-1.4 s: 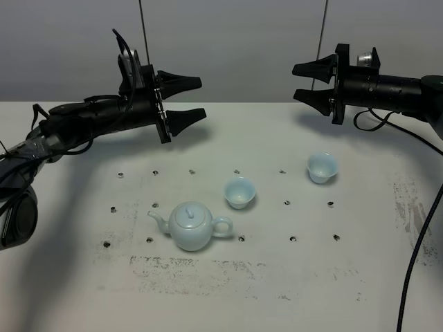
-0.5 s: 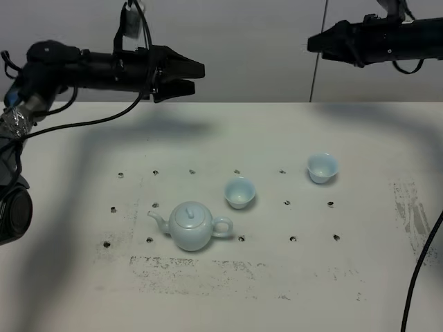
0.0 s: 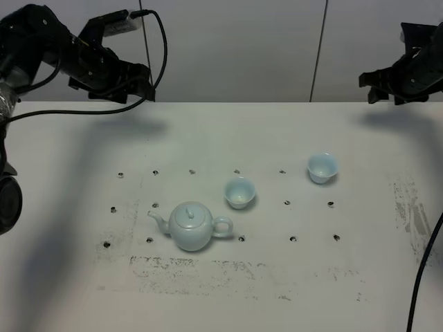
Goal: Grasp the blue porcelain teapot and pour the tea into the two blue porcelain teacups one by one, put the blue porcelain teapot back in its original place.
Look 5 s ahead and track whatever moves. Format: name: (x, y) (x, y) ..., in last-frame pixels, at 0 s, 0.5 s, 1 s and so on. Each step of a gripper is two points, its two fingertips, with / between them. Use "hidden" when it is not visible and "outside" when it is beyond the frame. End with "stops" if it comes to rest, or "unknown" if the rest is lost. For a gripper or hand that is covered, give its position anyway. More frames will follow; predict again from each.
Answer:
left gripper: (150, 90)/(141, 95) (120, 101)/(109, 105) (90, 112)/(78, 115) (96, 122)/(82, 127) (148, 133)/(129, 141) (201, 141)/(180, 149) (243, 145)/(221, 154) (261, 167)/(236, 177) (254, 194)/(231, 203) (241, 217)/(222, 224) (228, 239)/(213, 246)

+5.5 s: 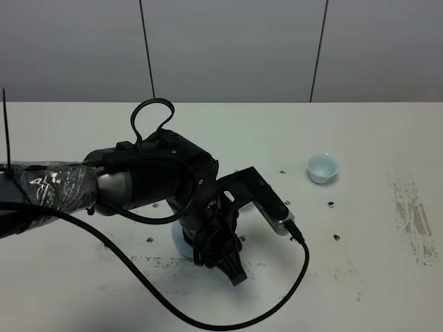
left gripper: (214, 252)/(200, 258) (205, 267)/(191, 273) (192, 244)/(173, 253) (190, 250)/(172, 258) (189, 255)/(172, 263) (187, 259)/(169, 265) (180, 256)/(162, 261) (182, 253)/(164, 258) (189, 256)/(172, 256) (189, 257)/(176, 254) (185, 255)/(179, 252)

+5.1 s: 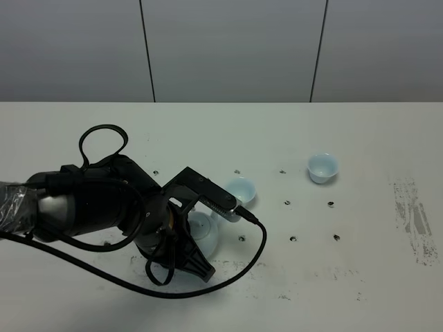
pale blue porcelain teapot: (197, 234) (198, 232) (210, 216) (228, 192) (248, 159) (269, 122) (273, 106) (279, 100) (285, 88) (286, 91) (284, 104)
left gripper: (184, 255)/(179, 252) (184, 253)/(179, 250) (193, 228)/(189, 224) (210, 199)/(206, 195) (232, 164)/(228, 159) (255, 127)/(251, 122) (259, 111)/(255, 106) (258, 104)/(255, 98) (261, 93)/(259, 88) (263, 95)/(261, 90) (263, 105)/(262, 100)

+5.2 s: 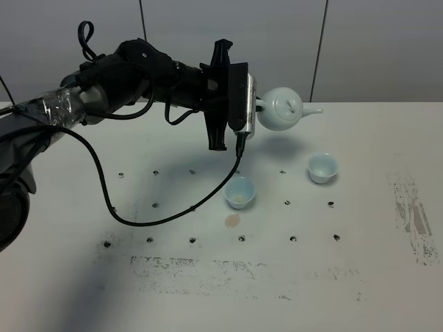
pale blue porcelain teapot: (283, 109) (291, 109) (293, 133) (295, 138) (296, 142) (295, 142) (292, 142) (290, 140) (289, 138) (288, 136) (292, 131)
left gripper: (263, 109)/(262, 104) (271, 109)/(270, 104) (274, 131)/(274, 127) (276, 135)/(277, 130) (278, 138)/(280, 133) (277, 137)/(279, 132) (275, 137)/(277, 132) (273, 135)/(275, 130) (272, 132)/(274, 127) (271, 131)/(273, 126) (273, 127)/(275, 122)

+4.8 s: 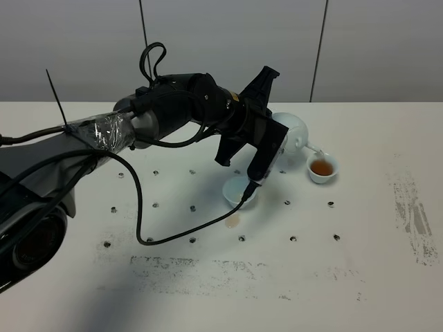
pale blue porcelain teapot: (289, 133) (295, 126) (301, 119) (316, 102) (347, 142) (362, 170) (359, 169) (352, 161) (345, 157) (346, 172) (346, 181)
left gripper: (271, 129)/(273, 124) (276, 124)/(277, 119) (280, 118)/(280, 113) (292, 107)/(289, 101) (319, 149)/(316, 144) (334, 178)/(331, 172) (336, 177)/(332, 172) (334, 170)/(330, 165) (327, 173)/(323, 168) (326, 189)/(322, 184) (326, 197)/(322, 193)

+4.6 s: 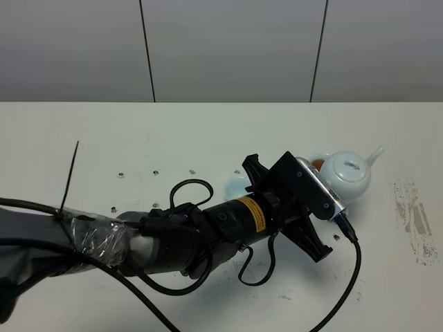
pale blue porcelain teapot: (347, 176) (345, 183) (344, 189) (343, 192) (342, 188) (308, 156) (259, 111) (203, 90) (186, 78) (180, 80) (180, 88)
left gripper: (326, 192)/(322, 187) (326, 199)/(322, 194) (325, 205)/(321, 201) (325, 206)/(321, 202) (322, 203)/(318, 198) (289, 172)/(284, 168) (241, 129)/(236, 124) (188, 108)/(183, 103) (171, 94)/(167, 90) (164, 92)/(159, 88) (162, 96)/(157, 90)

